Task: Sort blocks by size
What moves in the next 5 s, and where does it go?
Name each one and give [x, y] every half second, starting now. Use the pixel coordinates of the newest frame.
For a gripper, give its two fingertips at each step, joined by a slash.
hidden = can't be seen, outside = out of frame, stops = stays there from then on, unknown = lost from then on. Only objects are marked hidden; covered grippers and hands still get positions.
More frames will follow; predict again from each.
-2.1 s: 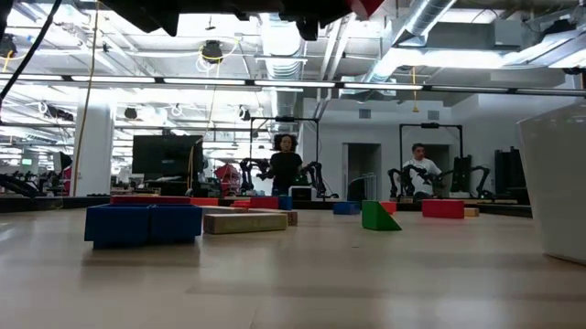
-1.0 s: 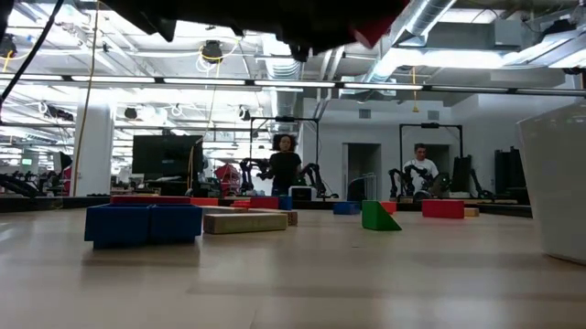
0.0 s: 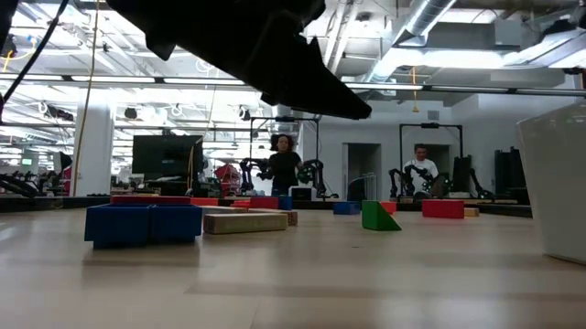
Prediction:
green triangular block: [377, 218] [377, 218] [377, 218] [377, 218] [377, 218] hidden [398, 119] [399, 60] [396, 30] hidden hidden
robot's left gripper: [361, 116]/[368, 115] [355, 138]/[365, 135] [356, 173]/[376, 171] [369, 211]/[395, 215] [374, 223]/[384, 225] [375, 178]/[383, 179] [406, 112]/[409, 100] [400, 72]/[393, 48] [400, 23]/outside outside [406, 10]/outside
robot's right gripper: outside/[584, 25] [584, 3]/[562, 41] [523, 34]/[513, 60] [486, 28]/[479, 51] [481, 25]/[475, 48] [478, 23]/[473, 46] [457, 64]/[442, 60] [415, 34]/[397, 24] [381, 13]/[366, 2] [361, 2]/outside [351, 0]/outside

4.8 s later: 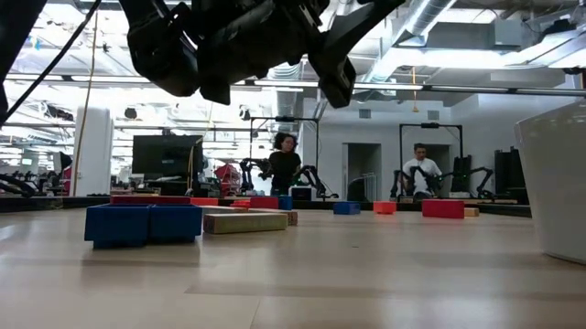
green triangular block: hidden [454, 206] [471, 218] [482, 226] [483, 225] [490, 224] [497, 222] [499, 218] [501, 218] [502, 218] [506, 208]
robot's left gripper: outside [401, 70]/[382, 16] [381, 143]/[380, 120] [305, 42]/[298, 24] [246, 44]/[235, 28] [244, 48]/[233, 33] [244, 49]/[233, 35] [244, 49]/[233, 34] [242, 52]/[232, 38] stops
robot's right gripper: [352, 3]/outside [401, 21]/[399, 20] [490, 54]/[486, 59] [450, 101]/[453, 115] [496, 201]/[496, 204] [505, 228]/[494, 221] [522, 222]/[503, 212] [485, 216]/[471, 202] [485, 190]/[473, 180] [509, 211]/[498, 202] [511, 212]/[511, 212]

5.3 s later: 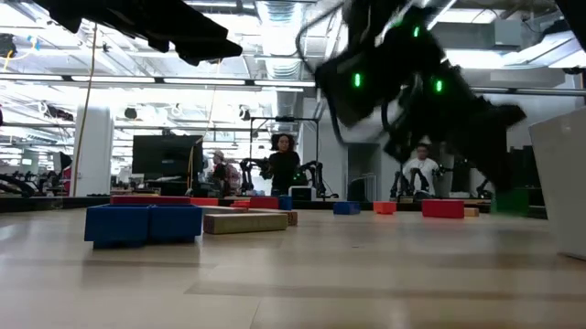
green triangular block: [510, 201] [555, 114] hidden hidden hidden hidden hidden hidden hidden hidden hidden
robot's left gripper: [241, 51]/[229, 37] [238, 59]/[226, 44] [238, 59]/[226, 43] [240, 55]/[228, 39] [241, 69]/[229, 54] [238, 137]/[227, 130] [217, 172]/[211, 159] [164, 176]/[156, 159] [172, 189]/[171, 180] [157, 200]/[155, 196] [162, 183]/[163, 183]
robot's right gripper: [509, 186]/[509, 186] [564, 105]/[564, 105] outside outside [508, 122]/[508, 120] [410, 155]/[419, 154] [346, 141]/[356, 144] [346, 129]/[355, 134] [345, 126]/[354, 132] stops

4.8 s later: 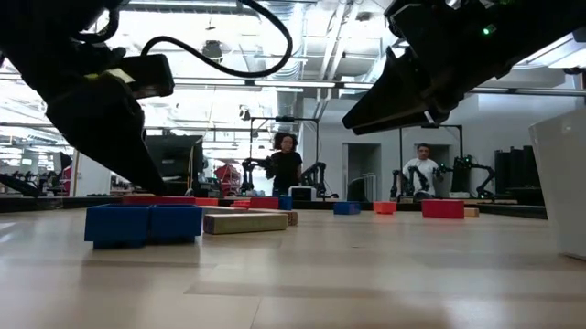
large red rectangular block: [158, 207] [152, 207] [154, 207] [164, 189] [225, 94] [214, 82] [214, 60] [219, 34] [242, 30] [386, 41] [563, 50]
robot's left gripper: [159, 194]/[160, 197] [163, 183]/[165, 180] [156, 223]/[158, 229] [171, 192]/[171, 194] [237, 110]/[233, 100] [224, 105]/[216, 81] [237, 73]/[229, 43] [247, 46]/[235, 15] [254, 45]/[241, 4] [252, 80]/[238, 39] [242, 102]/[229, 69]
robot's right gripper: [346, 123]/[355, 130] [347, 123]/[356, 129] [347, 123]/[356, 129] [351, 127]/[359, 133] [320, 78]/[317, 75] [256, 62]/[252, 36] [240, 56]/[236, 25] [214, 30]/[213, 11] [215, 29]/[213, 18] [384, 12]/[365, 21] outside

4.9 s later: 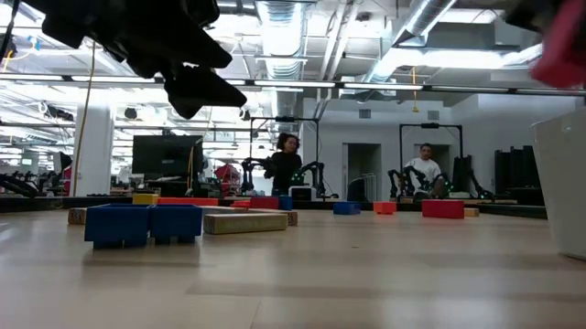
plain wooden block: [218, 214] [218, 214] [218, 214] [218, 214] [217, 212] [215, 202] [213, 192] [213, 172] [224, 110] [223, 69] [226, 50]
robot's left gripper: [243, 102]/[230, 69] [240, 107]/[226, 74] [235, 133]/[229, 112] [196, 183]/[196, 182] [212, 184]/[207, 188] [217, 210]/[209, 215] [212, 217]/[207, 220] [239, 163]/[236, 161] [249, 111]/[245, 98] [252, 70]/[246, 51] [254, 54]/[247, 34]
robot's right gripper: outside/[552, 68] outside [529, 48]/[507, 71] [430, 119]/[426, 121] [363, 72]/[363, 81] [359, 61]/[358, 73] [361, 59]/[360, 71] [358, 49]/[355, 58] [291, 54]/[287, 37] [263, 47]/[260, 32] [252, 41]/[250, 29]

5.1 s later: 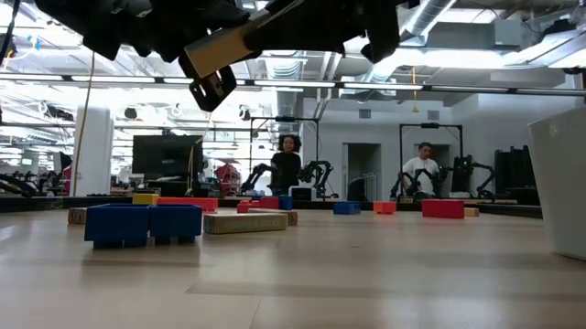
plain wooden block: [227, 47] [389, 50] [550, 54] hidden hidden hidden hidden hidden hidden hidden hidden
plain wooden block: [103, 216] [103, 216] [103, 216] [103, 216] [103, 216] [98, 216] [79, 215] [84, 211] [108, 190] [133, 170] [245, 72]
robot's left gripper: [256, 50]/[249, 29] [268, 74]/[257, 37] [252, 99]/[237, 60] [251, 99]/[236, 61] [228, 157]/[224, 145] [128, 209]/[126, 209] [111, 193]/[101, 197] [96, 202]/[54, 215] [74, 221]/[50, 227] [150, 172]/[138, 173] [261, 81]/[253, 75]
robot's right gripper: [250, 41]/[247, 31] [264, 59]/[261, 56] outside/[571, 2] outside [476, 60]/[470, 68] [424, 47]/[422, 57] [405, 54]/[407, 60] [408, 46]/[409, 53] [407, 42]/[408, 50] [414, 49]/[411, 54] [326, 21]/[331, 29]

